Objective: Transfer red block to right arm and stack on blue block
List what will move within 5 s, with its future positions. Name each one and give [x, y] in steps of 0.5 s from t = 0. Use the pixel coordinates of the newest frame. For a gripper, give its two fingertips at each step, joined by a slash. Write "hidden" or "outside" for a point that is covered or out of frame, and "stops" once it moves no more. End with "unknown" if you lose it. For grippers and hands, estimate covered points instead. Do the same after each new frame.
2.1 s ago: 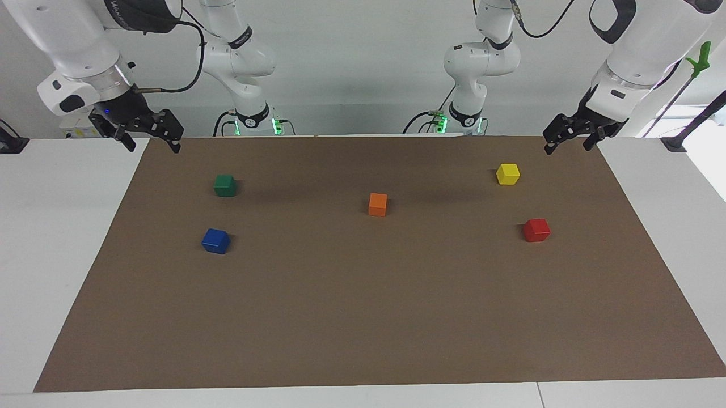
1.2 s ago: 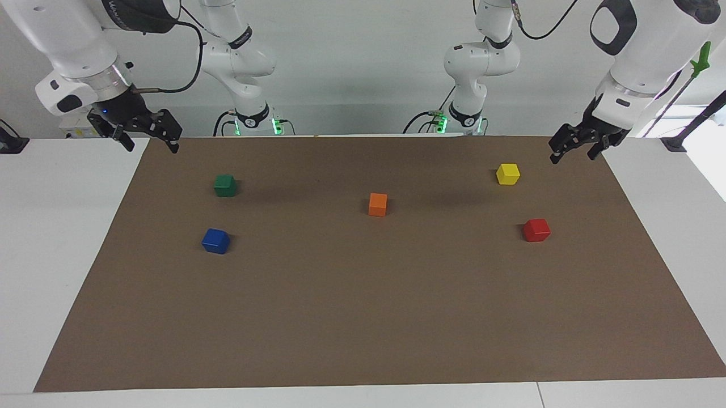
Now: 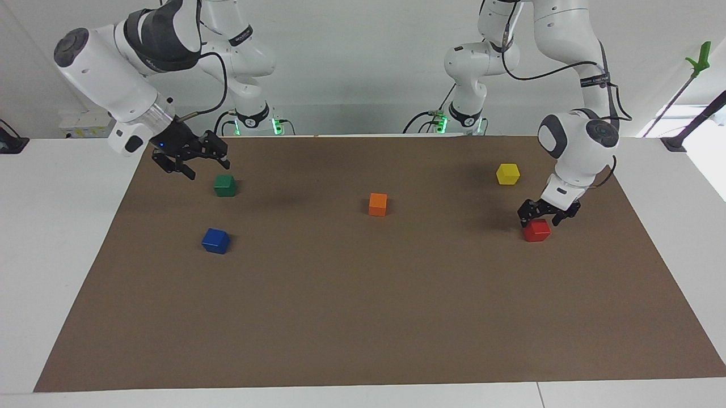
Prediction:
red block: [537, 230] [538, 228] [541, 214] [503, 153] [434, 136] [393, 121] stops
robot's left gripper: [525, 226]/[554, 225] [523, 232]/[546, 231] [531, 217]/[546, 211] [503, 163]/[505, 148] [432, 150]/[427, 132] [390, 135]/[384, 118] [390, 137]/[385, 121] stops
robot's right gripper: [195, 176]/[227, 167] [239, 201]/[257, 183] [282, 208]/[290, 186] [328, 192]/[321, 168] [359, 172]/[342, 148] [382, 162]/[360, 147] [388, 156]/[366, 143] [393, 144]/[373, 134] [406, 134]/[385, 126] [409, 128]/[392, 120] [415, 125]/[402, 119]

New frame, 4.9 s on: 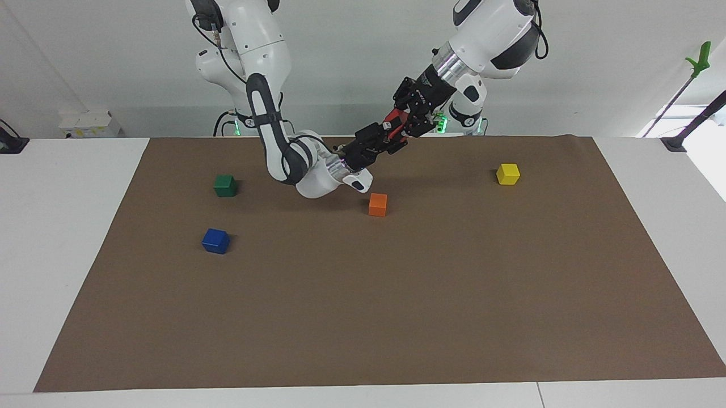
red block: [396, 125] [397, 125] [397, 131] [393, 140] [376, 153] [348, 175] [305, 195] [249, 206] [214, 218] [207, 230] [206, 237]
robot's left gripper: [395, 138]/[388, 122] [396, 139]/[388, 119] [419, 138]/[406, 110] [509, 155]/[491, 130] [562, 153]/[541, 132] [561, 152]/[568, 134] [581, 153]/[610, 140] [570, 157]/[604, 149] [563, 140]/[597, 133] [567, 144]/[601, 138] [567, 145]/[602, 140]
robot's right gripper: [414, 125]/[402, 119] [415, 126]/[403, 120] [411, 131]/[400, 125] [409, 141]/[401, 133] [392, 153]/[394, 142] [359, 182]/[370, 172] [302, 204]/[321, 199] [241, 213]/[262, 211] [203, 222]/[224, 226] [200, 234]/[220, 239] [200, 241]/[219, 246]

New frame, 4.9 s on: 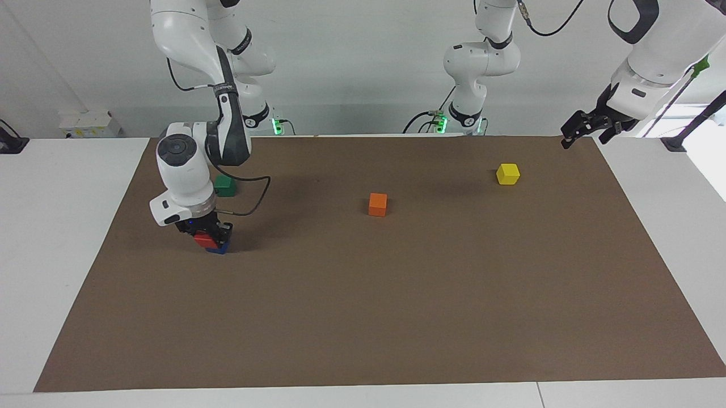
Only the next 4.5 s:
robot's left gripper: [567, 145]/[602, 140] [566, 145]/[601, 141] [559, 145]/[594, 142] stops
robot's right gripper: [200, 241]/[219, 245] [200, 240]/[219, 246] [199, 240]/[218, 247] [193, 236]/[222, 247] [180, 224]/[216, 232] [148, 183]/[191, 181] [144, 136]/[188, 135] [138, 137]/[182, 137] stops

